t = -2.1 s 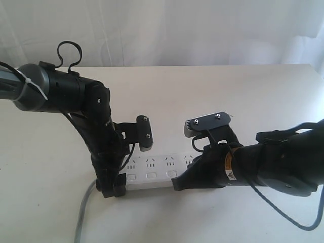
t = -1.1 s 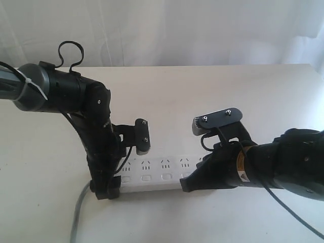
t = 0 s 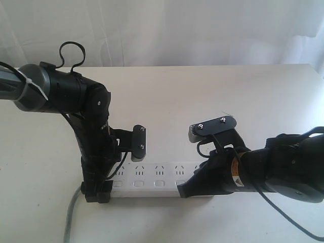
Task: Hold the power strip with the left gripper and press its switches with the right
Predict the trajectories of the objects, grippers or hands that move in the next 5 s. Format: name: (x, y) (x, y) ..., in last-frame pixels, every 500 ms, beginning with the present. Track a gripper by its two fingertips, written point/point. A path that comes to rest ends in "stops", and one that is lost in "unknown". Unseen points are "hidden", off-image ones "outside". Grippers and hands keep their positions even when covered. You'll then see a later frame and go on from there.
robot's right gripper: (196, 177)/(196, 177) (198, 178)/(198, 178) (205, 179)/(205, 179) (217, 181)/(217, 181) (197, 177)/(197, 177) (195, 181)/(195, 181) (193, 179)/(193, 179) (190, 177)/(190, 177) (197, 176)/(197, 176) (196, 180)/(196, 180) (202, 186)/(202, 186)

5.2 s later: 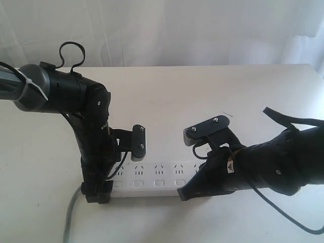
robot's left gripper: (126, 135)/(128, 167) (126, 135)/(128, 168) (123, 133)/(126, 171) (115, 87)/(125, 126) (73, 23)/(75, 27) outside outside outside outside outside outside
robot's right gripper: (202, 186)/(202, 186) (189, 114)/(189, 114) (195, 106)/(195, 106) (200, 96)/(200, 96) (241, 91)/(241, 91) (285, 98)/(285, 98) (283, 102)/(283, 102) outside outside outside outside

